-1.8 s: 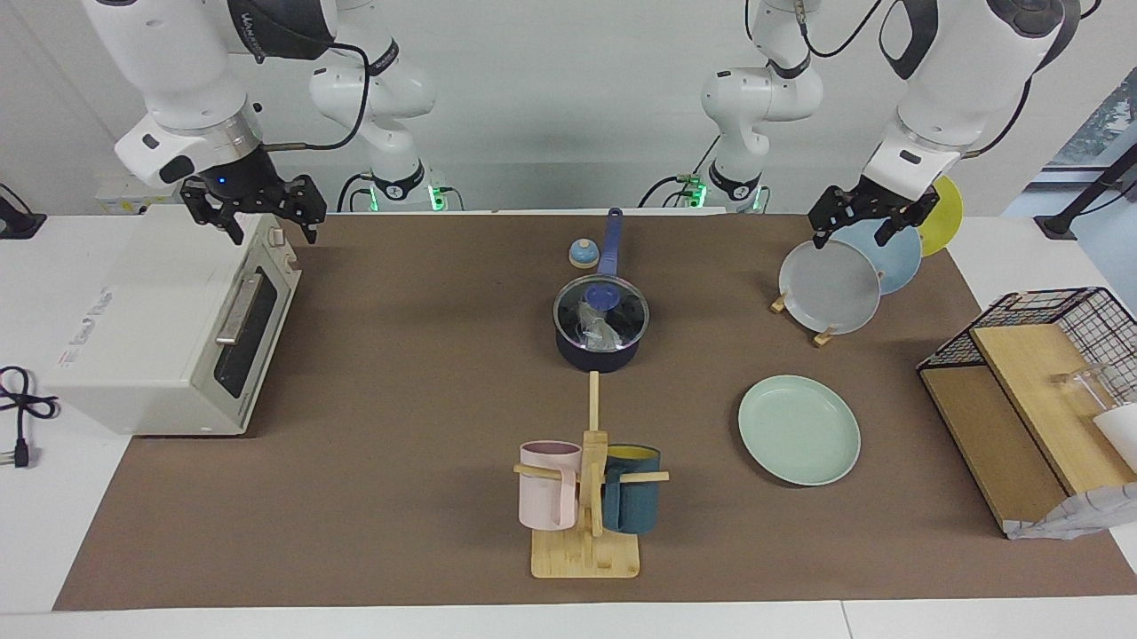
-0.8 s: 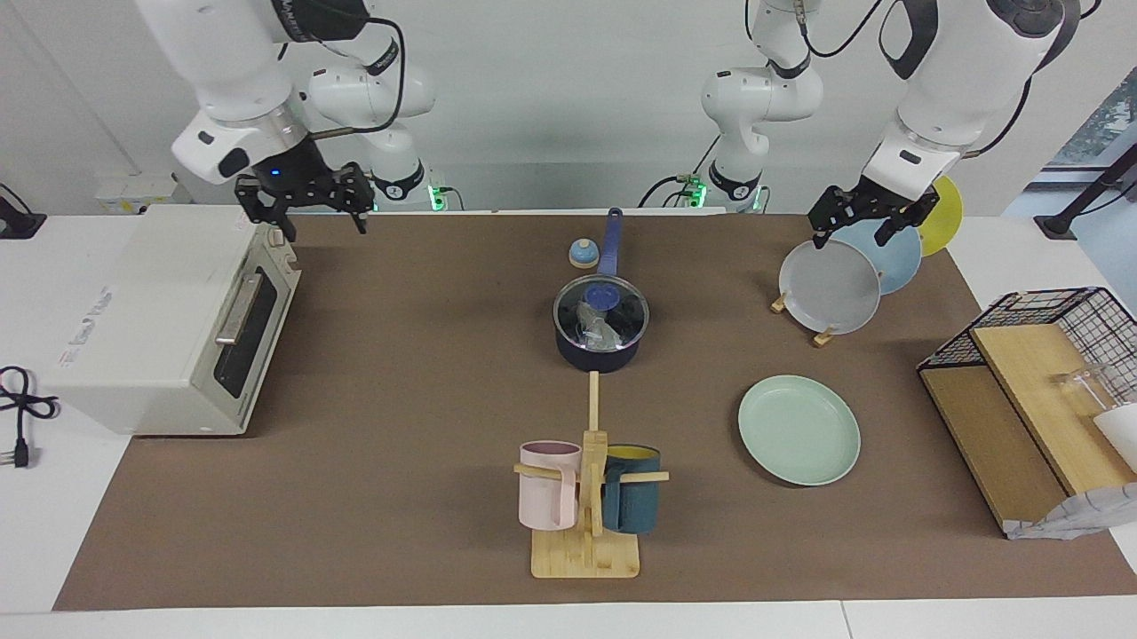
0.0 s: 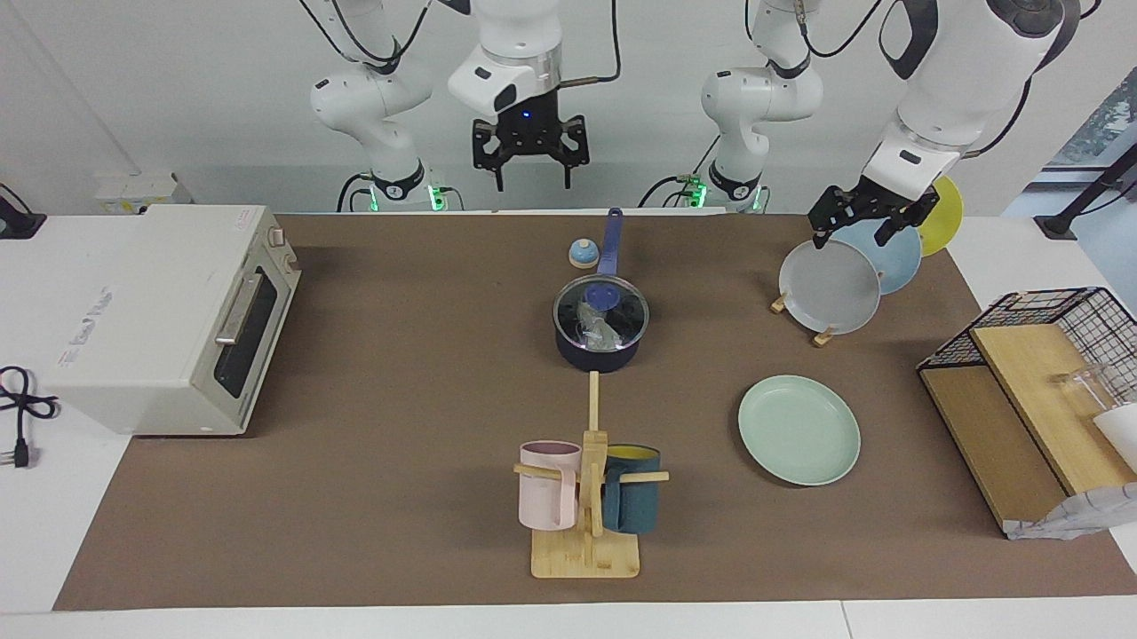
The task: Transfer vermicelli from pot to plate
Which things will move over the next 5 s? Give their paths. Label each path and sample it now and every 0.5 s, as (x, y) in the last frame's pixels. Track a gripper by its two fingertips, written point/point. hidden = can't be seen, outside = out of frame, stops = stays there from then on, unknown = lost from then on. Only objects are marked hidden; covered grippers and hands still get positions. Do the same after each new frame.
glass lid with blue knob: (600, 312) (600, 312) (600, 312) (600, 312) (600, 312) (600, 312) (601, 312) (586, 314) (526, 340) (453, 375) (408, 402)
robot's left gripper: (823, 245)/(881, 242) (823, 245)/(881, 242) (823, 245)/(881, 242) (823, 245)/(881, 242) (823, 245)/(881, 242) (823, 245)/(881, 242) (823, 245)/(881, 242) (823, 245)/(881, 242) (809, 247)/(868, 244) (638, 271)/(691, 270) (579, 314)/(626, 314)
robot's right gripper: (533, 202)/(592, 200) (589, 267)/(643, 266) (581, 285)/(631, 285) (578, 299)/(627, 299) (577, 301)/(626, 301) (581, 303)/(621, 303) (585, 303)/(618, 303) (578, 295)/(613, 295) (507, 331)/(544, 326) (420, 369)/(458, 359) (381, 402)/(419, 390)

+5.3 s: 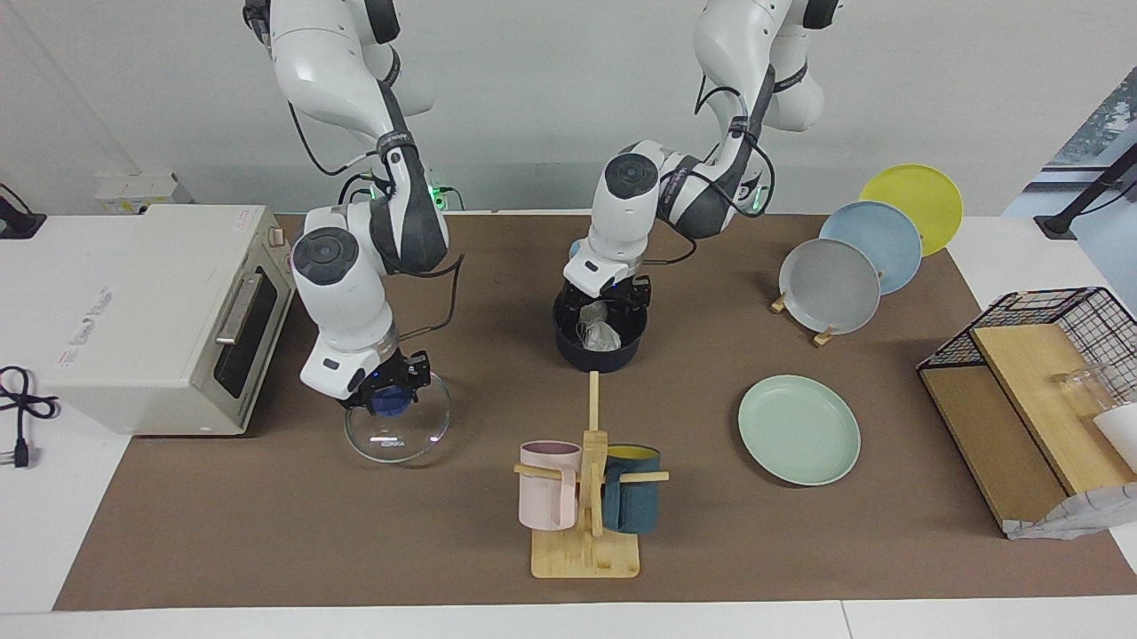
glass lid with blue knob: (396, 417) (396, 437) stops
white vermicelli bundle: (599, 328) (599, 328) (600, 330) (658, 324) (757, 350) (818, 406) (807, 429) (801, 437) stops
robot's left gripper: (578, 325)/(624, 324) (576, 328)/(614, 328) (594, 332)/(606, 333) (630, 300)/(642, 299) (776, 324)/(789, 323) (812, 402)/(825, 402) (800, 419)/(812, 419) (796, 421)/(824, 423) (818, 371)/(874, 372) (834, 273)/(893, 272) (825, 251)/(882, 249)
robot's right gripper: (368, 422)/(405, 410) (373, 432)/(409, 421) (370, 437)/(415, 424) (352, 409)/(409, 393) (323, 302)/(385, 289) (311, 245)/(374, 237) stops

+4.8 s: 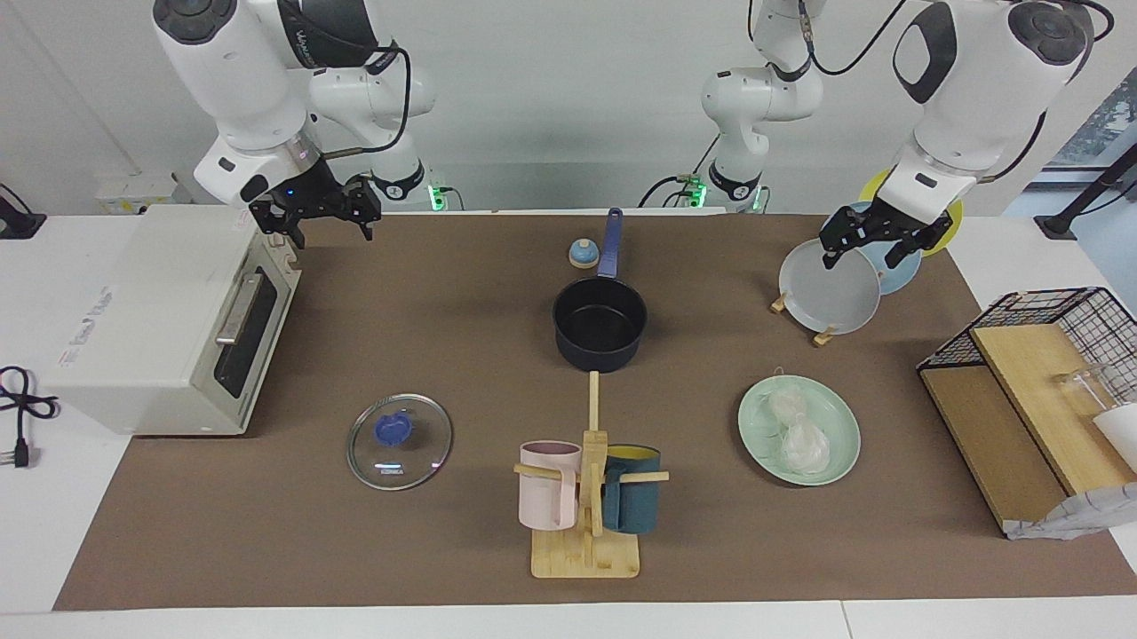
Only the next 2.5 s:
robot's right gripper: (304, 241)/(366, 233) (302, 241)/(365, 233) (293, 235)/(356, 229) (264, 235)/(327, 232) (246, 239)/(310, 237) (243, 242)/(308, 239)

